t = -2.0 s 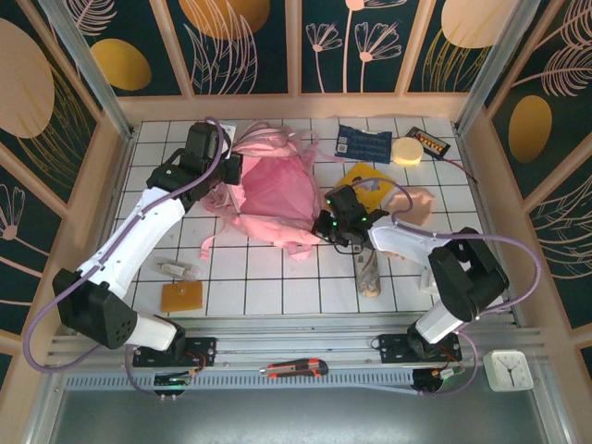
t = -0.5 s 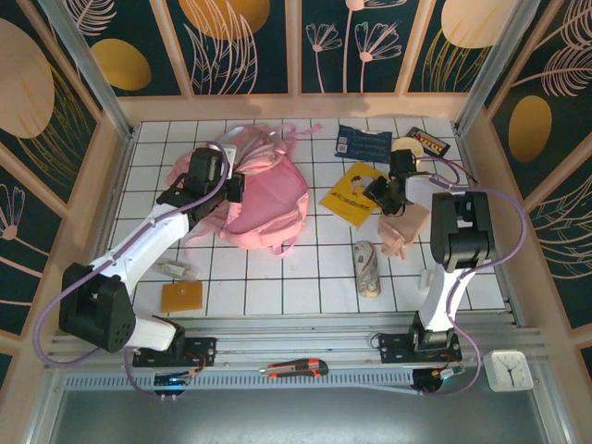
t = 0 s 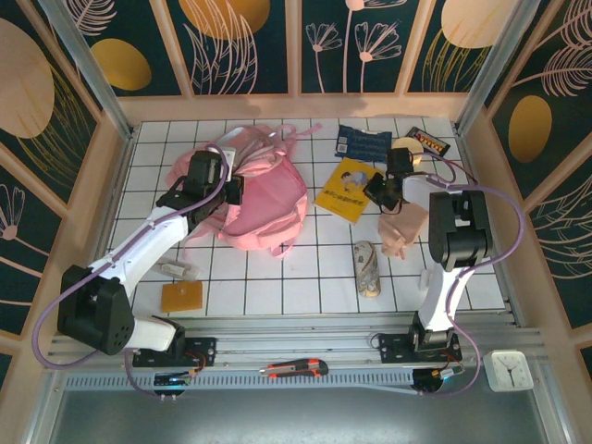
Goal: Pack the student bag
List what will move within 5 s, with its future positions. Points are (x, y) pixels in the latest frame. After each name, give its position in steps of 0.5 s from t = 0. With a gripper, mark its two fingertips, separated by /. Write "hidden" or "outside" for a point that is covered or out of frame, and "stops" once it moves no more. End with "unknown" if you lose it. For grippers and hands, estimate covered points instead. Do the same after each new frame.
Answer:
pink backpack: (241, 187) (241, 187) (245, 183) (249, 178) (253, 174) (252, 179) (248, 185) (241, 191) (222, 201) (239, 196) (237, 192)
yellow book: (349, 191) (346, 194) (345, 194) (344, 193) (343, 192) (345, 184) (325, 185) (287, 194) (260, 191) (254, 186) (253, 185)
robot's left gripper: (237, 181)/(237, 181) (238, 183)/(238, 183) (240, 190)/(241, 190) (281, 192)/(281, 192) (291, 195)/(291, 195) (283, 195)/(284, 195) (261, 188)/(262, 188) (257, 187)/(258, 187) (247, 186)/(248, 186) (269, 183)/(269, 183) (261, 191)/(262, 191)
robot's right gripper: (369, 196)/(369, 196) (365, 175)/(365, 175) (357, 160)/(368, 170) (358, 195)/(371, 204) (352, 196)/(357, 199) (355, 192)/(355, 193) (346, 178)/(347, 178) (302, 195)/(302, 196) (268, 193)/(269, 194) (259, 196)/(259, 196) (279, 181)/(292, 192)

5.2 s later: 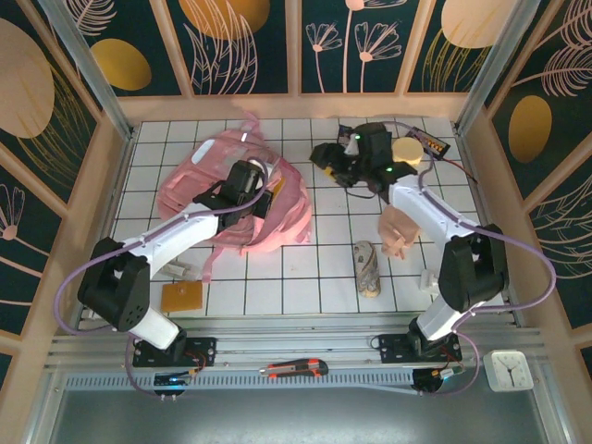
dark blue book: (364, 144) (364, 144) (364, 144) (364, 144) (364, 144) (363, 144) (358, 142) (351, 146) (343, 151) stops
yellow tape roll: (407, 152) (407, 152) (411, 156) (414, 160) (417, 163) stops
robot's left gripper: (262, 195)/(263, 195) (264, 196)/(264, 196) (262, 198)/(269, 199) (261, 202)/(268, 204) (258, 206)/(265, 207) (256, 210)/(263, 212) (255, 211)/(262, 212) (250, 210)/(257, 211) (254, 201)/(261, 201) stops
robot's right gripper: (311, 159)/(323, 171) (375, 153)/(389, 163) (382, 134)/(395, 144) (387, 144)/(402, 151) (380, 129)/(395, 137) (377, 141)/(391, 150) (385, 146)/(385, 146) (354, 184)/(354, 185) (350, 173)/(369, 179) (362, 147)/(379, 154) (363, 151)/(373, 156)

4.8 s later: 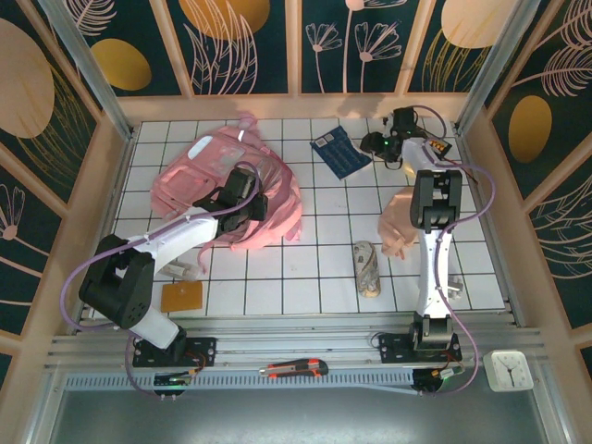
dark blue book: (340, 153) (337, 153) (330, 153) (325, 163) (327, 193) (325, 207) (321, 213) (318, 219) (313, 215) (312, 211) (317, 203)
robot's left gripper: (254, 201)/(261, 202) (253, 207)/(260, 207) (250, 210)/(257, 210) (244, 215)/(251, 216) (241, 213)/(249, 213) (233, 204)/(241, 204) (251, 219)/(257, 218) (262, 227)/(267, 226) (265, 225)/(270, 224) (265, 225)/(270, 225) (256, 196)/(261, 196)
robot's right gripper: (362, 148)/(375, 153) (359, 159)/(366, 161) (349, 163)/(357, 165) (349, 171)/(349, 171) (344, 199)/(344, 199) (347, 184)/(348, 185) (347, 211)/(365, 215) (335, 228)/(342, 230) (320, 223)/(325, 225) (324, 220)/(324, 221) (326, 204)/(326, 204)

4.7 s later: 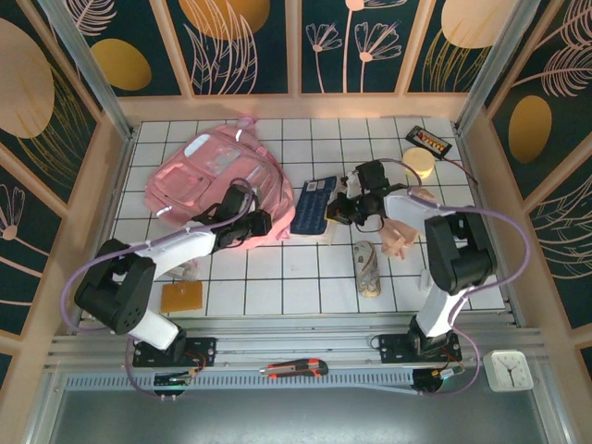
pink backpack: (221, 189) (222, 188) (222, 186) (224, 186) (231, 192) (239, 197) (240, 198) (237, 197) (236, 197) (237, 195) (240, 191)
dark blue book: (315, 209) (318, 200) (320, 195) (317, 195) (297, 194) (259, 191) hidden hidden hidden hidden hidden
robot's left gripper: (262, 222)/(268, 221) (254, 195)/(262, 194) (248, 203)/(271, 208) (260, 197)/(261, 197) (251, 176)/(251, 176) (254, 185)/(254, 185) (241, 181)/(264, 182) (205, 255)/(222, 240) (196, 249)/(204, 232) (199, 239)/(202, 233) (211, 223)/(211, 223)
robot's right gripper: (326, 217)/(326, 217) (325, 205)/(325, 205) (331, 202)/(331, 202) (330, 203)/(330, 203) (311, 196)/(311, 196) (259, 193)/(263, 197) (307, 192)/(322, 201) (284, 233)/(302, 240) (283, 231)/(301, 239) (291, 223)/(310, 228) (262, 245)/(283, 243)

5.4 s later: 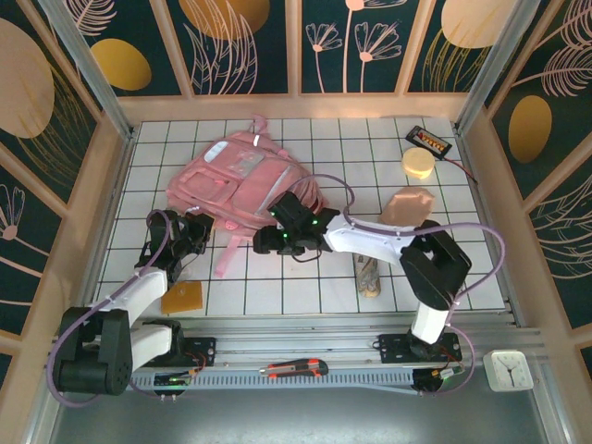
pink backpack: (243, 187) (243, 187) (243, 187) (243, 188) (244, 187) (241, 191) (238, 195) (238, 195) (242, 191) (247, 187) (274, 194)
robot's left gripper: (213, 220)/(213, 220) (212, 219)/(212, 219) (213, 217)/(213, 217) (214, 221)/(214, 220) (211, 217)/(211, 217) (194, 217)/(204, 200) (210, 257)/(215, 239) (227, 248)/(227, 248) (224, 239)/(224, 238) (207, 219)/(214, 214) (183, 220)/(205, 201)
robot's right gripper: (258, 247)/(278, 248) (259, 246)/(274, 246) (266, 238)/(269, 238) (280, 242)/(280, 242) (312, 227)/(312, 227) (262, 248)/(262, 248) (246, 254)/(246, 254) (244, 258)/(244, 258) (297, 227)/(297, 227) (284, 234)/(284, 234) (242, 243)/(243, 243)

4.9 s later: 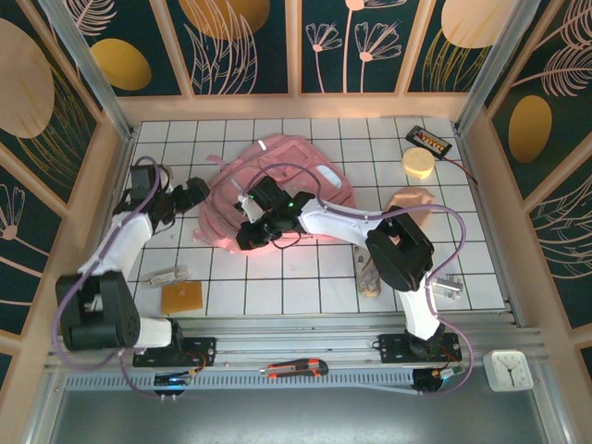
robot's left gripper: (180, 207)/(204, 190) (212, 246)/(226, 225) (222, 231)/(222, 230) (222, 228)/(223, 227) (199, 230)/(218, 211) (197, 197)/(226, 192) (203, 193)/(229, 191) (223, 191)/(243, 183) (234, 213)/(249, 201) (244, 210)/(249, 205) (254, 188)/(254, 188)
robot's right gripper: (240, 246)/(240, 246) (245, 240)/(245, 240) (256, 243)/(256, 243) (322, 235)/(322, 235) (322, 219)/(336, 216) (323, 216)/(331, 206) (315, 226)/(321, 217) (313, 225)/(318, 217) (313, 226)/(318, 217) (313, 225)/(318, 217) (317, 233)/(324, 219)

